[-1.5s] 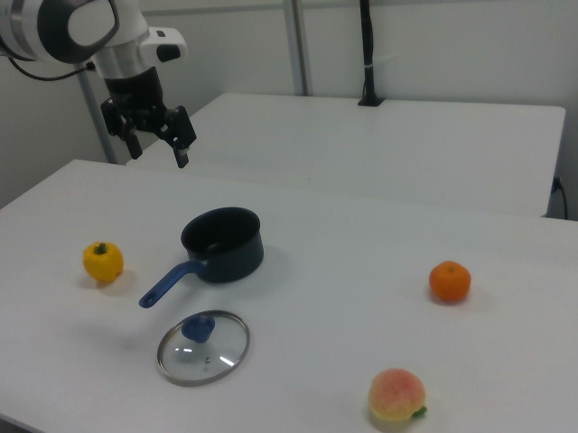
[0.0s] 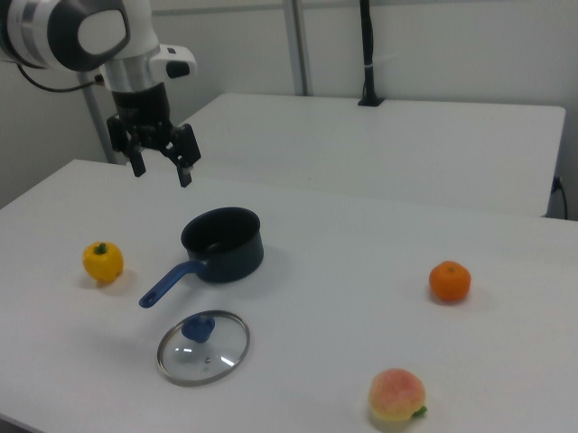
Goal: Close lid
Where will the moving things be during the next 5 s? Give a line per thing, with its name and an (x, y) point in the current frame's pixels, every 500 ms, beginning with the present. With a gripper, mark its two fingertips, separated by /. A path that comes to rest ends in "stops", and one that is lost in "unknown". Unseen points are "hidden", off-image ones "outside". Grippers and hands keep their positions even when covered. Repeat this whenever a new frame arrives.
glass lid with blue knob: (203, 346) (203, 346) (203, 346) (203, 346) (203, 346) (204, 347) (204, 347) (205, 347) (211, 314) (213, 276) (213, 239)
gripper: (185, 184)/(143, 175) (199, 236)/(154, 228) (199, 304)/(154, 294) (215, 327)/(171, 319) (223, 329)/(182, 322) (222, 328)/(182, 322) (217, 330)/(187, 327) (218, 331)/(188, 328) (225, 304)/(194, 300) (224, 240)/(193, 237) (220, 213)/(194, 208)

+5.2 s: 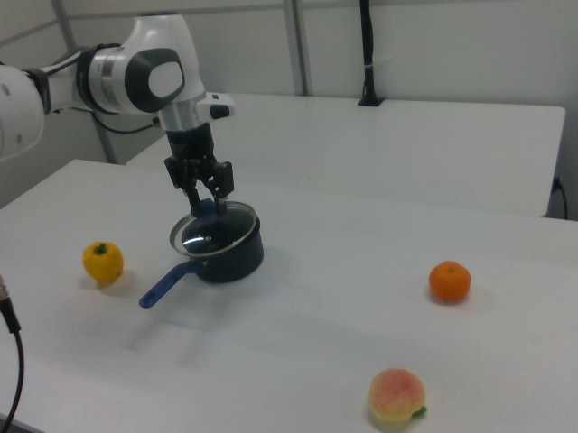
gripper: (221, 214)/(198, 209) (227, 216)/(207, 210) (227, 210)/(208, 203) (229, 214)/(210, 207) (228, 217)/(209, 210) (228, 217)/(209, 210) (228, 217)/(209, 210) (224, 219)/(204, 210) (223, 218)/(196, 205) (196, 178)/(167, 165) (138, 163)/(106, 149)

